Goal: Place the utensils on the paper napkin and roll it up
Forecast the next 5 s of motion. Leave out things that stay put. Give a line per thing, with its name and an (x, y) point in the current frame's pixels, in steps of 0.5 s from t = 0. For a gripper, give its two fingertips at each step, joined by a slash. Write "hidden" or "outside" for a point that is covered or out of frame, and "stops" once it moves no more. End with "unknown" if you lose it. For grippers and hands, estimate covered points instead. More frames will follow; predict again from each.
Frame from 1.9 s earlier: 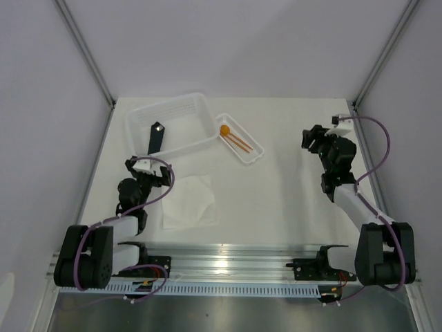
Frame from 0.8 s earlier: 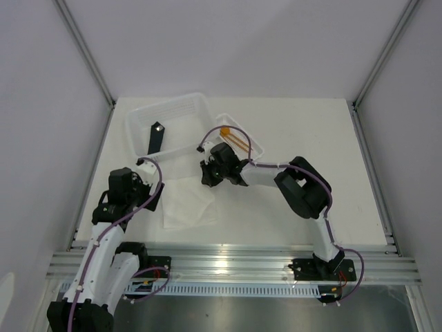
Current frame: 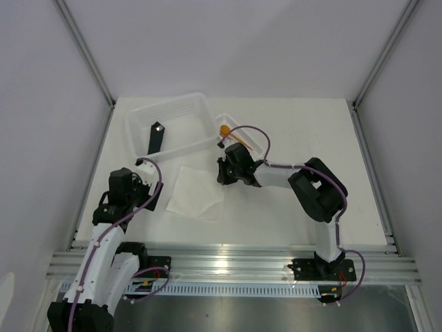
orange plastic fork: (234, 138) (234, 138) (234, 138) (234, 138) (235, 138) (235, 132) (206, 156) (189, 189) stops
robot's left gripper: (131, 188)/(154, 196) (127, 190)/(150, 198) (117, 193)/(140, 199) stops
robot's right gripper: (218, 180)/(218, 180) (229, 122)/(231, 121) (233, 141)/(234, 141) (230, 147)/(233, 146) (233, 145)/(233, 145) (233, 137)/(233, 137) (213, 159)/(214, 159) (193, 194)/(193, 194) (194, 193)/(195, 193) stops

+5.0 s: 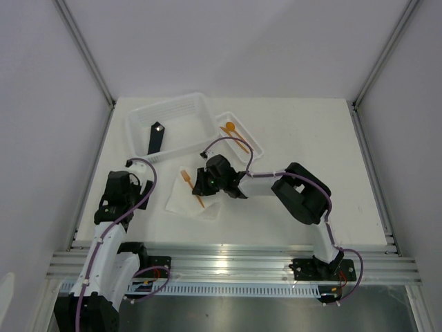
white paper napkin: (196, 194) (201, 189) stops
orange plastic knife: (234, 140) (234, 140) (234, 140) (234, 140) (234, 140) (233, 140) (233, 140) (233, 142) (235, 135) (206, 172) (204, 178)
robot's left gripper: (115, 191)/(139, 197) (115, 191)/(140, 197) (116, 192)/(140, 197) (111, 195)/(134, 206) (102, 190)/(127, 203) (105, 194)/(129, 208) (109, 198)/(132, 211) (111, 202)/(133, 215) (110, 201)/(133, 214) (114, 199)/(138, 208) (115, 199)/(140, 205)
robot's right gripper: (194, 192)/(196, 192) (194, 189)/(202, 187) (192, 175)/(202, 171) (241, 126)/(244, 125) (234, 136)/(236, 135) (234, 144)/(237, 143) (236, 144)/(236, 143) (236, 145)/(236, 145) (236, 136)/(236, 136) (207, 179)/(208, 178) (207, 181)/(207, 180)

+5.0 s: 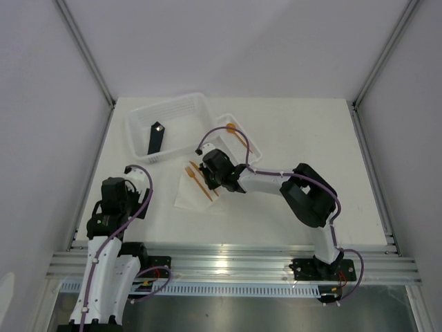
orange plastic knife: (204, 178) (202, 181) (202, 183) (201, 184) stops
robot's left gripper: (115, 199)/(140, 205) (115, 199)/(140, 205) (115, 199)/(140, 205) (115, 198)/(140, 205) (116, 198)/(140, 205) (116, 199)/(140, 205) (116, 199)/(140, 205) (116, 199)/(140, 205) (116, 199)/(140, 205) (109, 179)/(134, 188) (132, 183)/(154, 193)
robot's right gripper: (207, 181)/(207, 181) (206, 185)/(206, 184) (205, 186)/(205, 186) (204, 187)/(205, 187) (203, 189)/(204, 189) (202, 189)/(203, 188) (202, 189)/(203, 188) (201, 188)/(203, 187) (201, 186)/(203, 185) (234, 115)/(237, 114) (230, 129)/(233, 129)

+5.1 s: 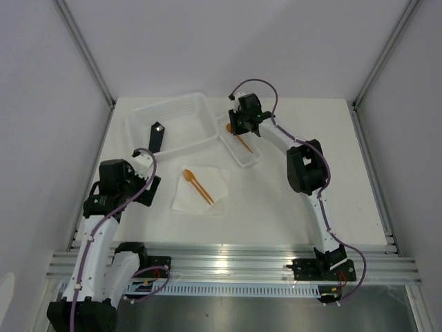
orange plastic spoon: (238, 136) (238, 136) (235, 133) (231, 127) (203, 166) (200, 178) stops
robot's right gripper: (232, 132)/(235, 131) (237, 138)/(240, 137) (238, 139)/(239, 138) (231, 128)/(232, 128) (201, 180)/(202, 180) (201, 179)/(201, 179) (201, 180)/(202, 180) (201, 182)/(202, 181) (200, 182)/(202, 181) (199, 179)/(203, 177) (202, 172)/(202, 172)

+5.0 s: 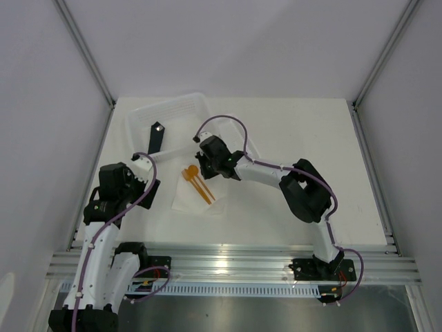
robot's left gripper: (130, 184)/(152, 194) (130, 183)/(152, 194) (129, 183)/(152, 194) (129, 183)/(152, 194) (132, 180)/(152, 190) (160, 174)/(172, 188) (164, 177)/(175, 190) (165, 177)/(175, 191) (172, 176)/(181, 192) (198, 176)/(200, 190) (206, 179)/(205, 189)
robot's right gripper: (202, 173)/(202, 173) (205, 181)/(205, 181) (204, 183)/(204, 183) (203, 184)/(203, 184) (206, 180)/(206, 180) (233, 204)/(233, 204) (223, 213)/(223, 213) (211, 203)/(211, 203) (206, 195)/(206, 195) stops

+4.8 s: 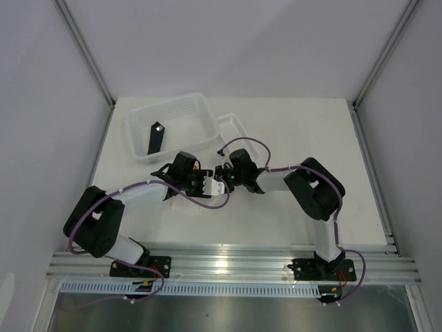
robot's left gripper: (205, 179)/(205, 191) (206, 179)/(205, 189) (207, 179)/(205, 189) (206, 178)/(205, 189) (206, 179)/(205, 189) (206, 178)/(205, 188) (206, 178)/(205, 188) (206, 178)/(205, 188) (201, 169)/(201, 179) (194, 171)/(195, 180) (188, 170)/(192, 181)
robot's right gripper: (207, 193)/(207, 193) (208, 193)/(208, 193) (216, 185)/(216, 185) (233, 185)/(233, 185) (226, 185)/(226, 185) (219, 184)/(219, 184) (215, 188)/(215, 188) (214, 187)/(214, 187) (211, 190)/(211, 190) (209, 192)/(209, 192) (203, 192)/(203, 192)

